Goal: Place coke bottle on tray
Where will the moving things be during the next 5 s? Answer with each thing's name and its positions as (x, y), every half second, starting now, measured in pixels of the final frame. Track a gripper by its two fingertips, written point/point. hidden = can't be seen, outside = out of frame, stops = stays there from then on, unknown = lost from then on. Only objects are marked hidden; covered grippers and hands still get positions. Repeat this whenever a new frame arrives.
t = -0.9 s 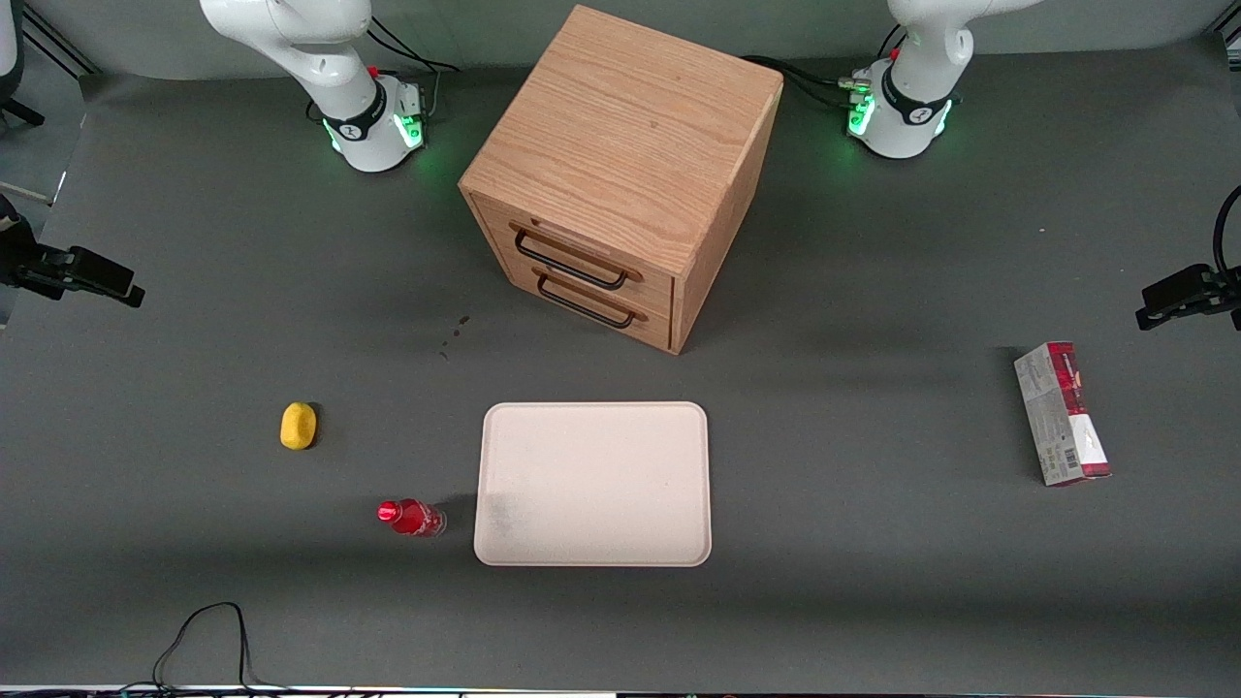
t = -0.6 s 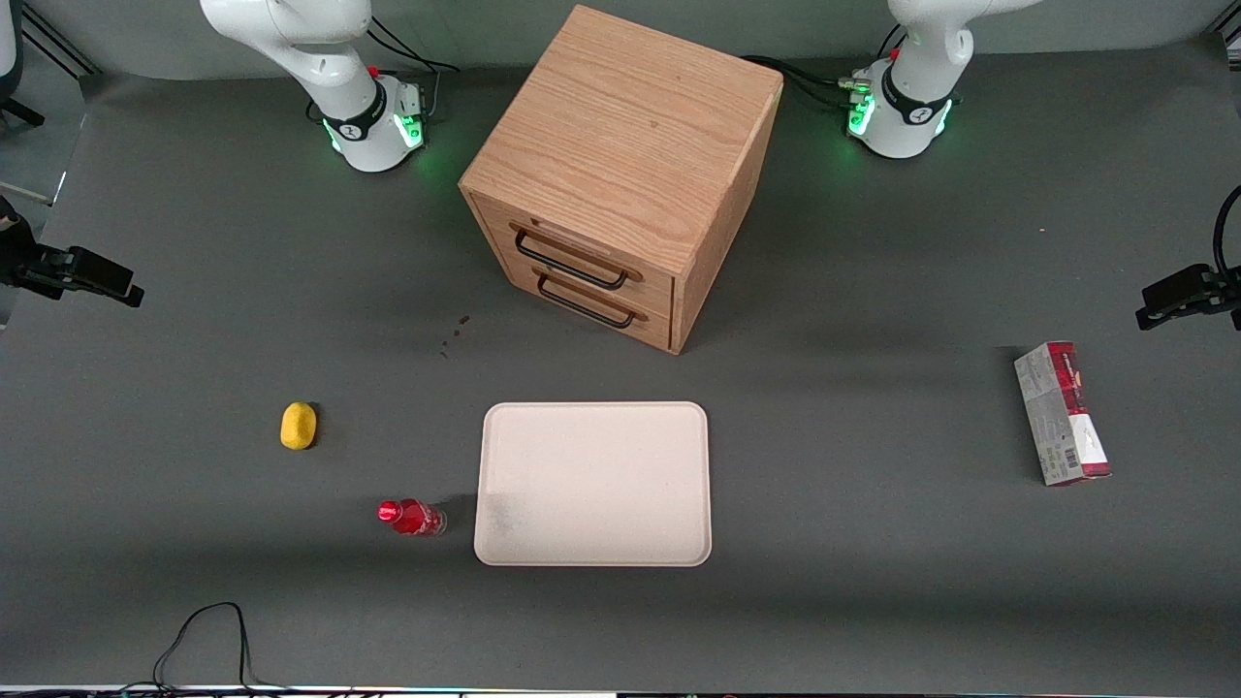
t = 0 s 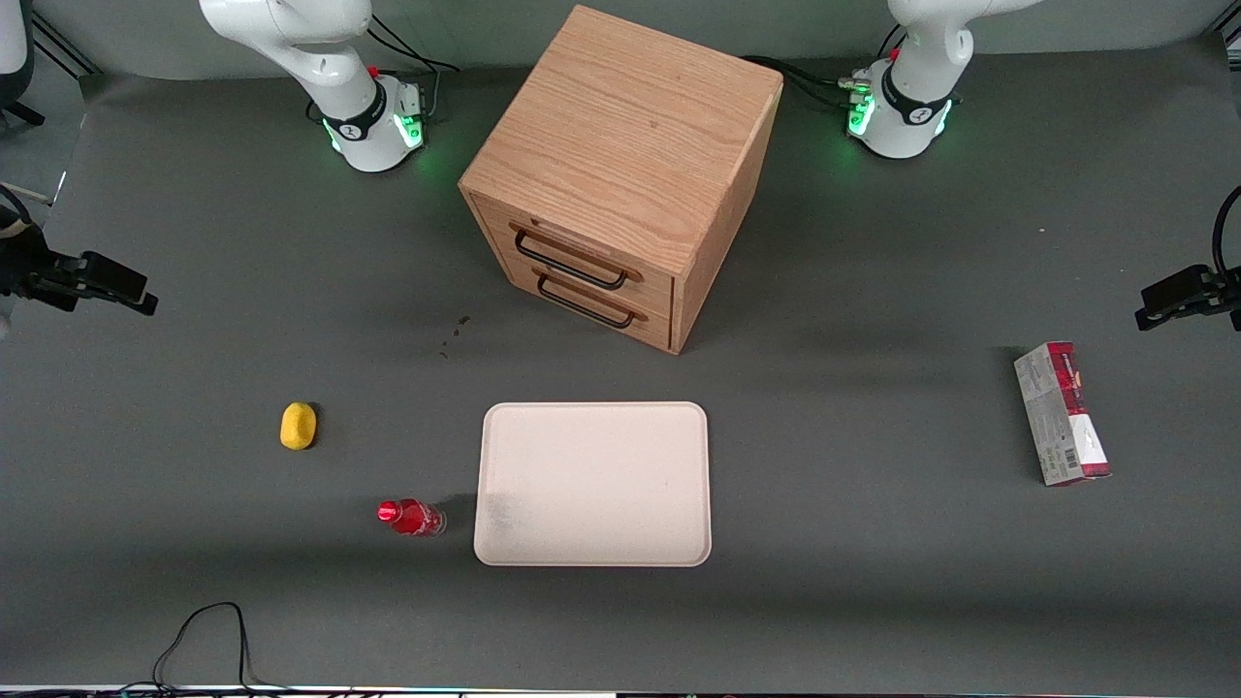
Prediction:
red coke bottle: (411, 518) (411, 518) (411, 518) (411, 518) (411, 518) (411, 518) (411, 518) (411, 518) (407, 514) (372, 476) (355, 436)
gripper: (81, 306)/(154, 310) (186, 390)/(260, 388) (276, 442)/(346, 438) (293, 465)/(363, 461) (322, 504)/(388, 499) (355, 515)/(416, 511) (365, 520)/(424, 516) (386, 518)/(409, 517) (385, 518)/(405, 517) (342, 479)/(365, 478) (277, 416)/(303, 414)

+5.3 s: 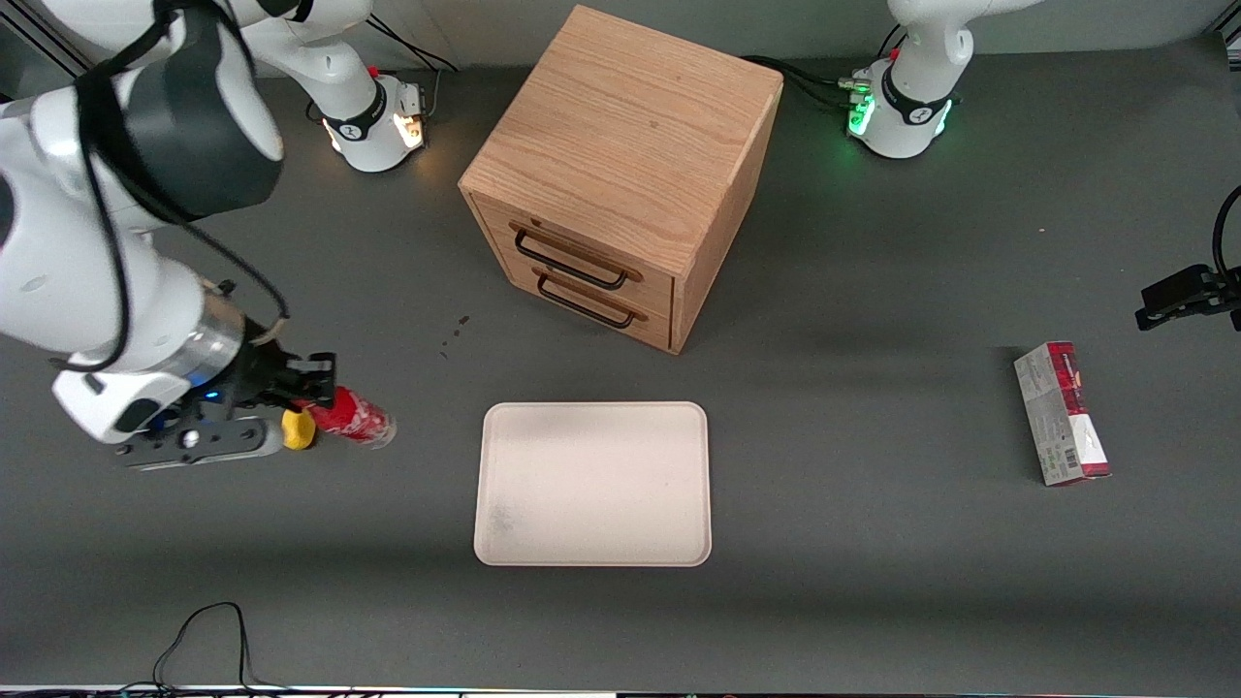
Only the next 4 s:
red coke bottle: (347, 413) (437, 412) (462, 479) (487, 498) stops
gripper: (305, 405)/(331, 402) (397, 394)/(424, 391) (430, 471)/(454, 469) (458, 492)/(480, 491) (471, 499)/(491, 497) (444, 492)/(503, 489) (372, 395)/(445, 395) (251, 326)/(329, 333) (132, 300)/(205, 306)

